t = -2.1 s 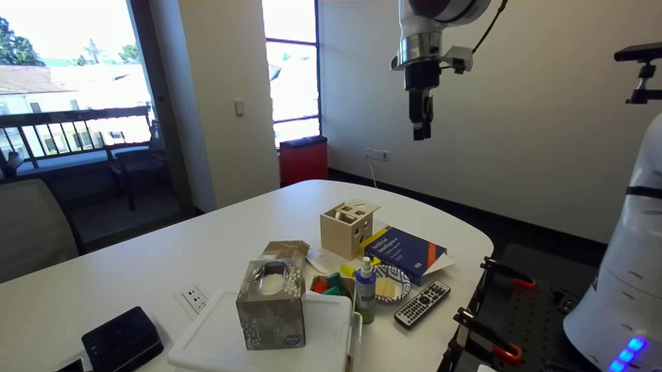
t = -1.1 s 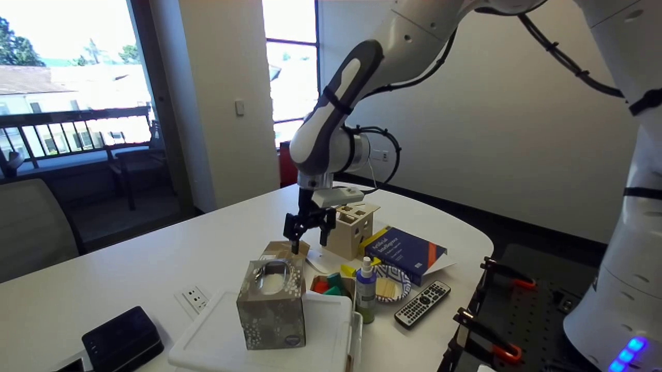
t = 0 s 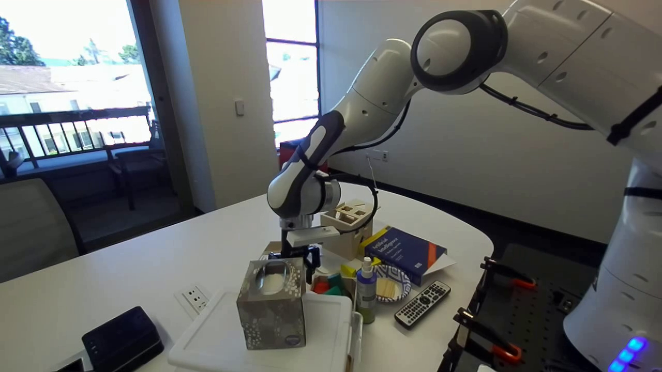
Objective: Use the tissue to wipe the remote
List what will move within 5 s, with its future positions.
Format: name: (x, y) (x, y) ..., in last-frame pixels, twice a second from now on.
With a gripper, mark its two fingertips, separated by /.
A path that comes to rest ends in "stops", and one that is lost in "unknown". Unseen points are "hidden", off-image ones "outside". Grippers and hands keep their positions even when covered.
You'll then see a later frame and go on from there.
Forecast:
white tissue: hidden hidden hidden (295, 279) (304, 258) (333, 244) (369, 246) (395, 254) (402, 274) (408, 294) (413, 302)
gripper: (307, 283)/(280, 291) (300, 287)/(286, 290) (289, 297)/(289, 298) (281, 273)/(280, 273) (294, 236)/(294, 236) (326, 223)/(325, 222) (369, 223)/(369, 223) (404, 232)/(404, 232) (420, 263)/(419, 263) (415, 276)/(414, 275) (413, 286)/(413, 286)

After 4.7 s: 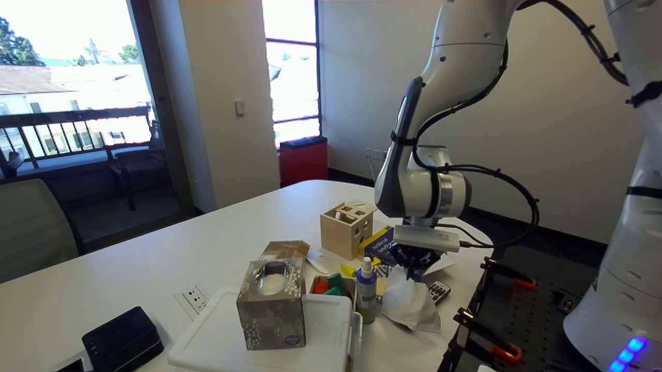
white tissue: (411, 301) (415, 303) (419, 303) (424, 300) (429, 297) (424, 300) (419, 307) (415, 315) (416, 317) (424, 312) (433, 306)
gripper: (411, 278)/(410, 278) (418, 288)/(417, 288) (426, 282)/(425, 282) (436, 276)/(435, 276) (441, 277)/(440, 277) (430, 278)/(429, 278) (415, 287)/(415, 287) (412, 297)/(412, 297) (420, 298)/(420, 298) (434, 295)/(434, 295) (442, 288)/(441, 288)

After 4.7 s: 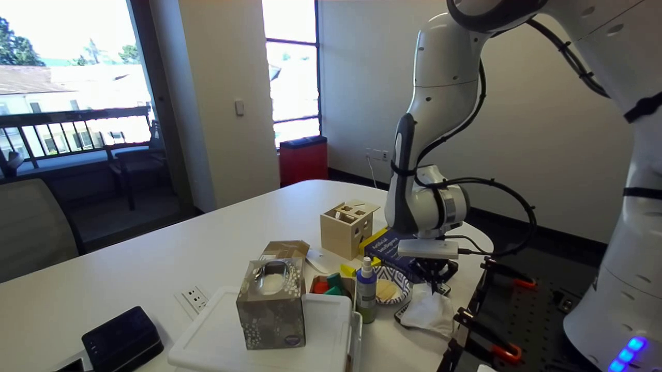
white tissue: (427, 310) (436, 304) (438, 303) (435, 309) (429, 314) (422, 319) (421, 323) (393, 280) (364, 244) (322, 256) (281, 269)
gripper: (436, 293)/(436, 293) (444, 285)/(444, 285) (445, 281)/(444, 281) (432, 287)/(432, 287) (420, 295)/(419, 295) (411, 303)/(410, 303) (406, 302)/(406, 302) (392, 261)/(392, 261) (359, 212)/(359, 212) (302, 209)/(302, 209) (265, 255)/(264, 255)

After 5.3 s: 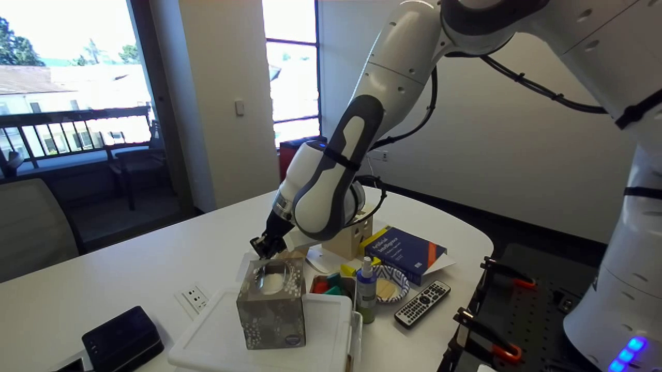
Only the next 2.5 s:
gripper: (263, 263)/(262, 263) (265, 274)/(265, 274) (268, 271)/(260, 274) (270, 245)/(246, 248) (295, 214)/(267, 217) (329, 203)/(300, 207)

